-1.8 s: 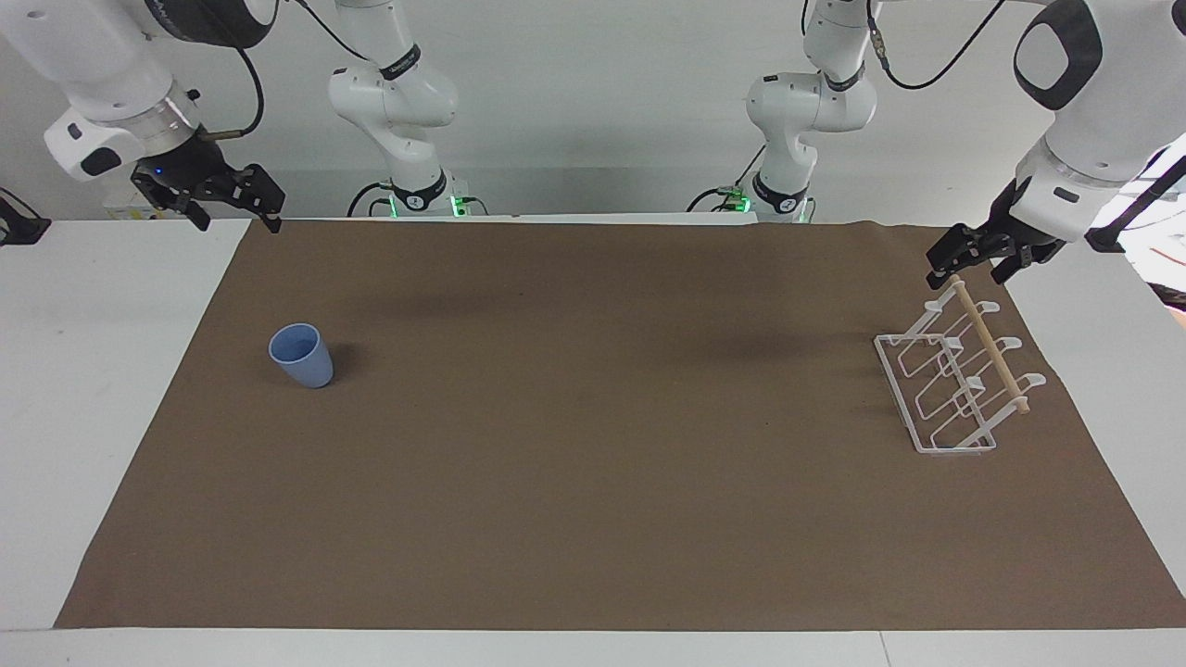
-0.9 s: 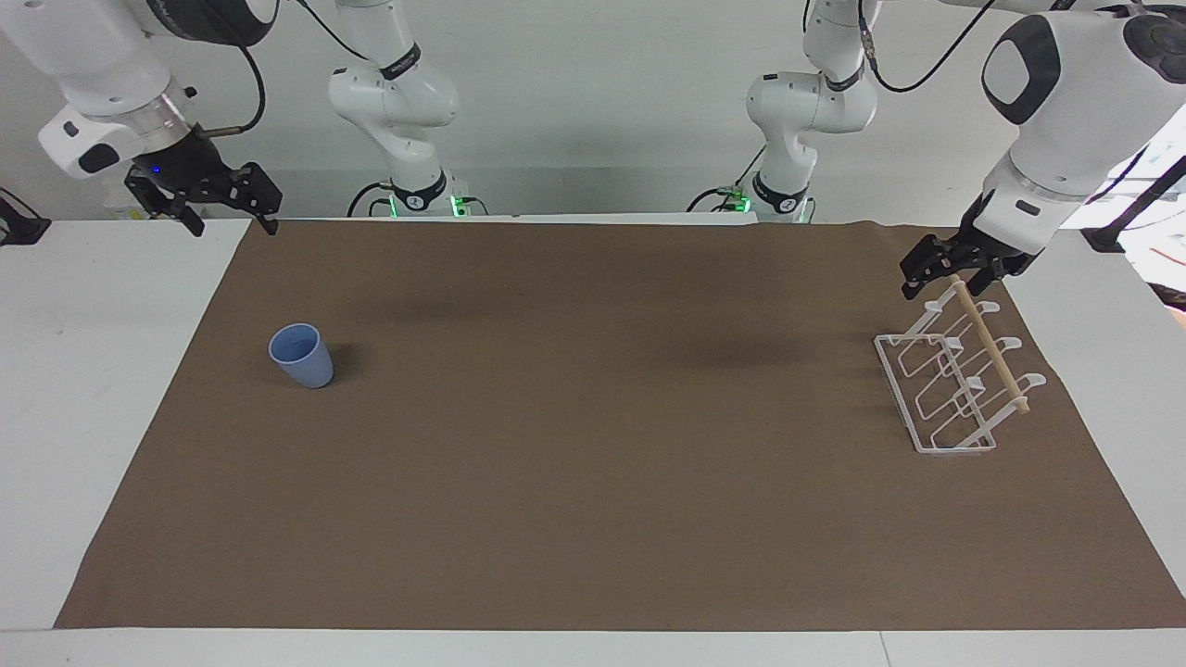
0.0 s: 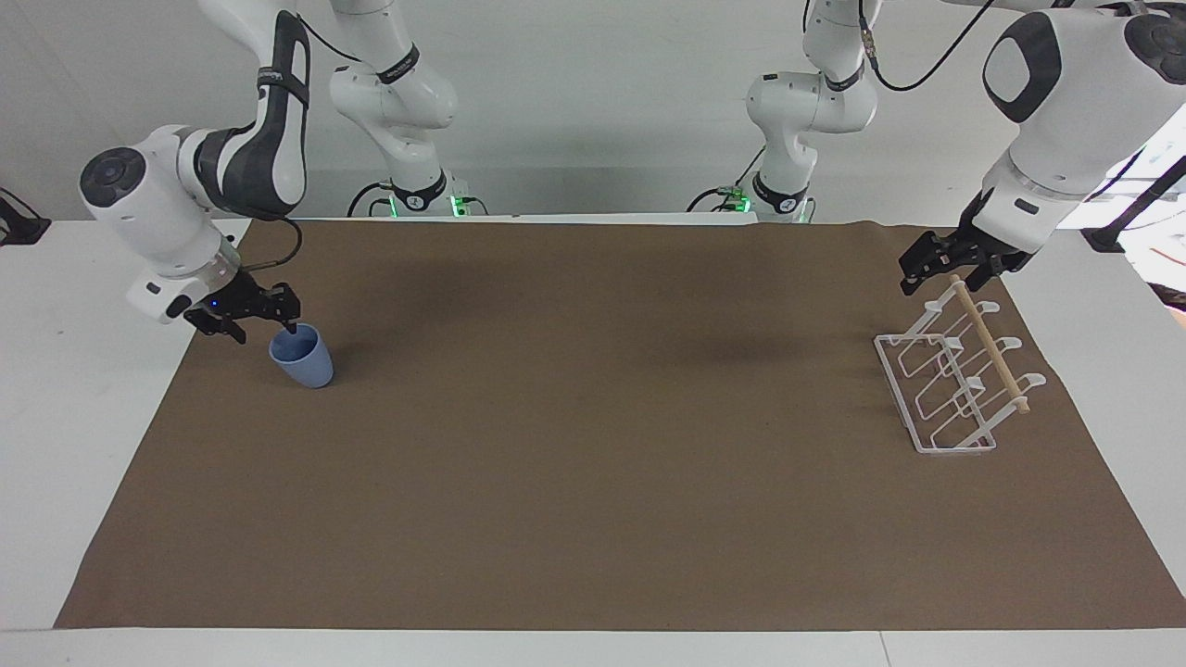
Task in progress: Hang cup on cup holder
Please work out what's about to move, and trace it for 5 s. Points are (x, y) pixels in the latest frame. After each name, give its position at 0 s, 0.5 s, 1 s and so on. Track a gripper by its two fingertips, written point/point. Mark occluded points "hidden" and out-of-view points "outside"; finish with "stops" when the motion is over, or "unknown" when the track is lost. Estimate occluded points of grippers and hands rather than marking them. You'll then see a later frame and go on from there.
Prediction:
blue plastic cup: (302, 354) (302, 354) (302, 354) (302, 354) (302, 354) (302, 351) (308, 326) (400, 281) (530, 250) (590, 238) (602, 239)
robot's left gripper: (910, 288)/(970, 284) (909, 287)/(970, 283) (909, 287)/(970, 282) (909, 286)/(970, 282) (909, 286)/(970, 282) (909, 286)/(970, 282) (909, 286)/(969, 281) (915, 277)/(974, 271) (853, 295)/(891, 264) (761, 295)/(772, 253) (730, 288)/(732, 245)
robot's right gripper: (246, 339)/(293, 330) (247, 351)/(290, 344) (257, 354)/(294, 347) (263, 354)/(296, 348) (270, 353)/(292, 349) (281, 353)/(283, 352) (282, 332)/(285, 331) (398, 288)/(400, 286) (516, 258)/(518, 256) (583, 247)/(583, 246) (584, 249)/(585, 247)

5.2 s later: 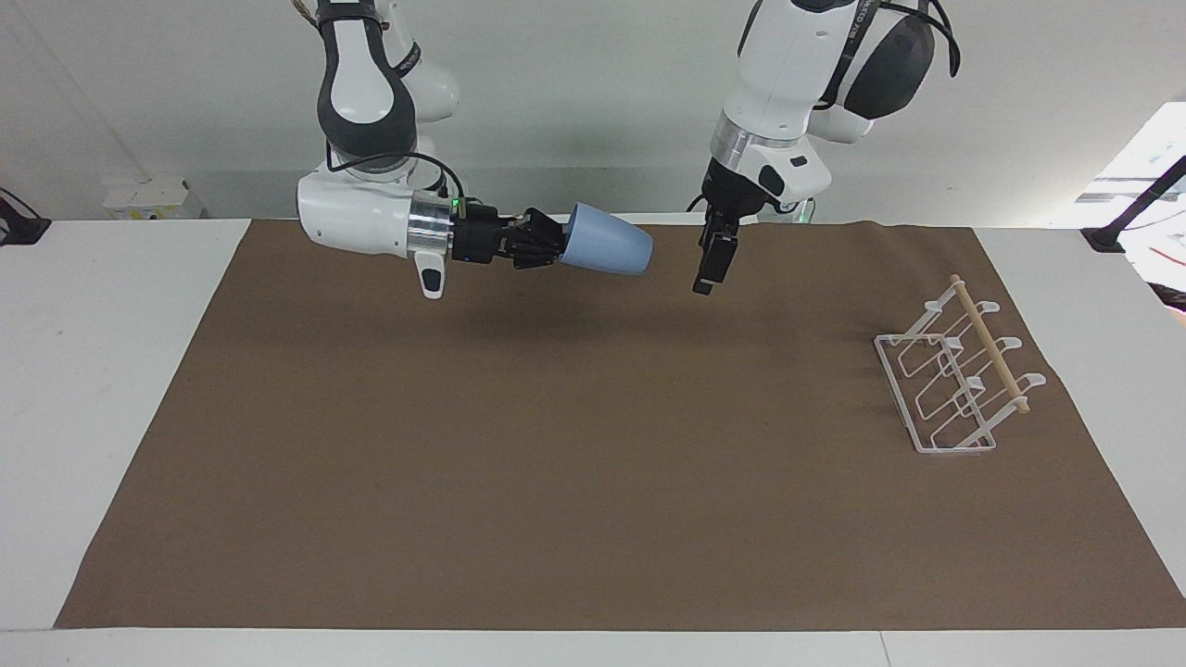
blue plastic cup: (604, 241) (610, 241) (610, 241) (610, 241) (610, 241) (610, 241) (610, 241) (610, 241) (610, 241) (642, 251) (780, 289)
robot's left gripper: (704, 290)/(707, 247) (660, 312)/(664, 268) (652, 304)/(659, 259) (642, 295)/(650, 249) (613, 272)/(620, 228) (586, 263)/(592, 221) (586, 264)/(591, 229) (585, 265)/(591, 231) (585, 265)/(591, 231) (612, 273)/(619, 239) (764, 323)/(772, 282)
robot's right gripper: (589, 250)/(590, 249) (594, 249)/(595, 248) (594, 249)/(595, 248) (594, 250)/(595, 248) (594, 250)/(595, 248) (594, 247)/(594, 245) (593, 248)/(594, 247) (591, 251)/(595, 245) (548, 274)/(571, 247) (418, 306)/(461, 287) (291, 297)/(350, 290)

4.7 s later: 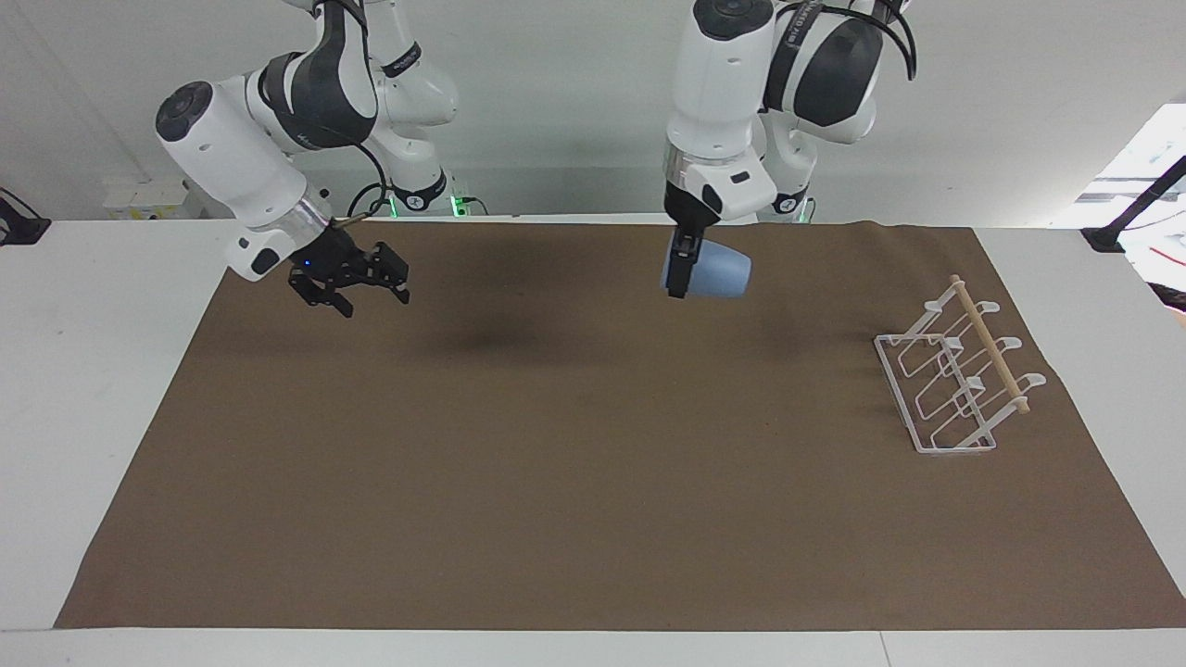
blue plastic cup: (706, 269) (851, 308) (955, 339) (987, 350) (990, 356) (985, 364) (975, 374) (965, 391) (957, 403) stops
robot's left gripper: (677, 294)/(686, 255) (838, 342)/(843, 298) (956, 376)/(952, 327) (987, 385)/(979, 337) (999, 389)/(990, 342) (993, 393)/(984, 346) (982, 403)/(973, 358) (979, 419)/(970, 369) (979, 434)/(972, 381) (998, 418)/(989, 360) (1041, 340)/(1036, 275)
robot's right gripper: (357, 312)/(408, 299) (229, 263)/(295, 260) (204, 244)/(274, 247) stops

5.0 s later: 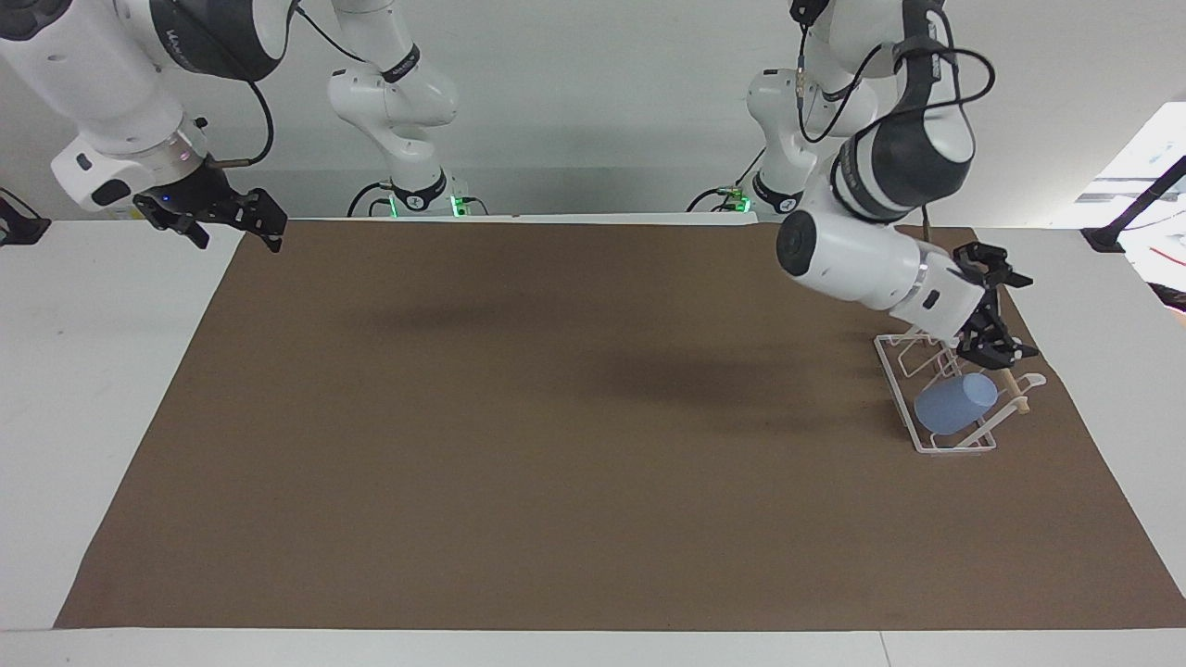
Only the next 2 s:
robot's left gripper: (1045, 335)/(1041, 270) (1081, 312)/(1097, 251) (1002, 334)/(1048, 306) (894, 312)/(954, 307) (878, 308)/(939, 306)

